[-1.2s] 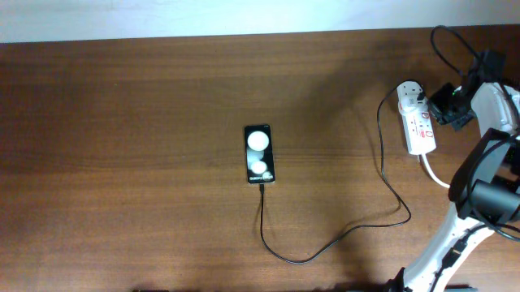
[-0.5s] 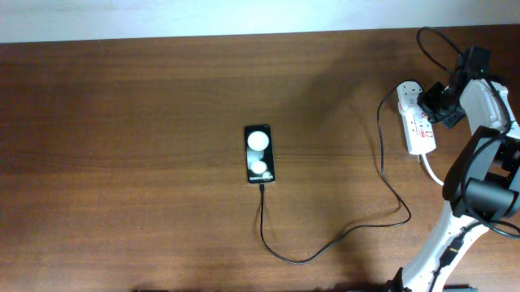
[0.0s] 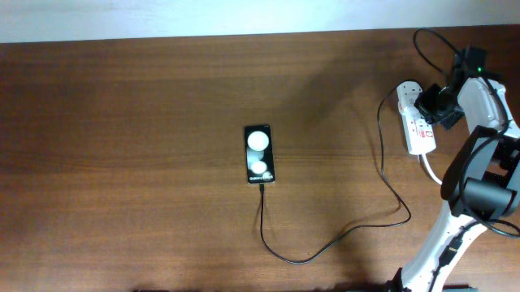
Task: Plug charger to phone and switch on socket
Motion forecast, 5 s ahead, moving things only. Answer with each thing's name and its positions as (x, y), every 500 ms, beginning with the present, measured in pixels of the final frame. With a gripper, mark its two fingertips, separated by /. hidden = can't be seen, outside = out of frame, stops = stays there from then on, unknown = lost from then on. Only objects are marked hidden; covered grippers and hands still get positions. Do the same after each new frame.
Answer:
robot's left gripper: outside outside outside outside outside (101, 290)/outside (134, 195)/(179, 197) (140, 186)/(183, 185) stops
robot's right gripper: (422, 117)/(422, 117) (430, 115)/(430, 116) (426, 114)/(426, 114) (422, 117)/(422, 117) (459, 117)/(460, 117) (462, 133)/(462, 133) (473, 175)/(473, 175) (464, 180)/(464, 180) (466, 193)/(466, 193) (463, 200)/(463, 200) (437, 189)/(487, 216)

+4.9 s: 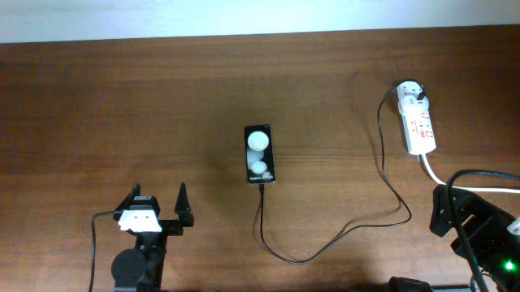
robot's right gripper: (437, 189)/(487, 216) (458, 191)/(517, 221) (445, 173)/(499, 195) (387, 168)/(428, 171) (389, 169)/(429, 171) (390, 166)/(431, 167) (383, 166)/(422, 167) (375, 174)/(415, 175) stops

